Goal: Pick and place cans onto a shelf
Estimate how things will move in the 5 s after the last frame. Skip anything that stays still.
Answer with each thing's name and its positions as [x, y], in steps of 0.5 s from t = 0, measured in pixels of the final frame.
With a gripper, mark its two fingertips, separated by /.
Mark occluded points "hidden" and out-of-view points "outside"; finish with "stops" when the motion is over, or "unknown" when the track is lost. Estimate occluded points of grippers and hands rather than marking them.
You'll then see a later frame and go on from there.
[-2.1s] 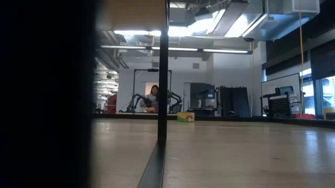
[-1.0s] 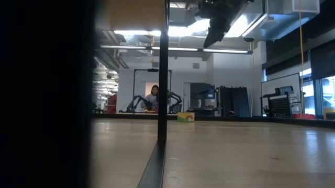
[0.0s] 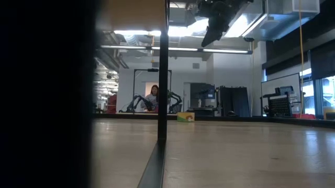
robot's left gripper: [66, 68]/[69, 67] [61, 98]/[63, 98] [62, 109]/[64, 108] [62, 111]/[64, 111] [60, 116]/[60, 116] [78, 93]/[78, 93] [91, 29]/[91, 29] outside outside outside outside

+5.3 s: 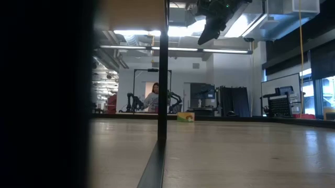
robot's left gripper: outside outside outside outside outside outside outside outside outside [59, 2]/[59, 2] [74, 27]/[73, 26]

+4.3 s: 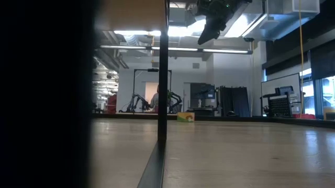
robot's left gripper: outside [71, 20]/[70, 18] [80, 29]/[79, 28] [85, 32]/[85, 31] [100, 36]/[100, 36] [93, 31]/[92, 30] [67, 56]/[65, 54] [69, 76]/[69, 75] [93, 81]/[93, 81] [92, 85]/[92, 84] [78, 97]/[77, 95]
robot's right gripper: [199, 43]/[199, 44] [199, 43]/[199, 44] [198, 35]/[197, 38] [197, 27]/[196, 31] [197, 23]/[196, 28] [196, 23]/[194, 27] [194, 22]/[193, 26] [196, 23]/[194, 27] [201, 25]/[199, 30] stops

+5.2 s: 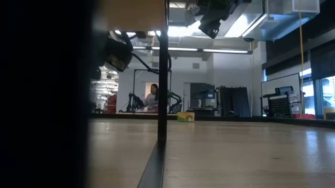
robot's left gripper: [78, 99]/[77, 98] [78, 103]/[77, 102] [76, 103]/[75, 101] [59, 120]/[57, 119] [66, 114]/[64, 112] [72, 102]/[71, 99] [72, 105]/[70, 102] [74, 107]/[72, 106] [74, 111]/[73, 109] [72, 110]/[71, 108] [67, 118]/[64, 116]

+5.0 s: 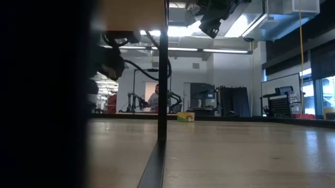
robot's left gripper: [67, 118]/[64, 116] [70, 118]/[67, 116] [72, 117]/[71, 117] [82, 104]/[82, 104] [84, 57]/[84, 57] outside outside outside outside outside outside
robot's right gripper: [202, 23]/[200, 28] [202, 23]/[200, 28] [201, 23]/[199, 28] [198, 22]/[196, 26] [196, 21]/[195, 25] [196, 27]/[195, 31] stops

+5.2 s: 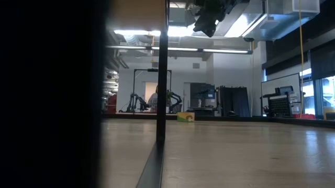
yellow and green can: [186, 117] [186, 117] [186, 117] [186, 117] [186, 117] [186, 117] [184, 117] [184, 116] [184, 113] [177, 114] [168, 116]
robot's right gripper: [196, 27]/[195, 31] [194, 34]/[194, 38] [188, 71]/[191, 73] [194, 97]/[196, 98] [194, 101]/[193, 102] [194, 105]/[192, 105] [194, 112]/[192, 111] [190, 111]/[188, 110] [191, 115]/[190, 114] [188, 110]/[187, 110] [185, 103]/[183, 103]

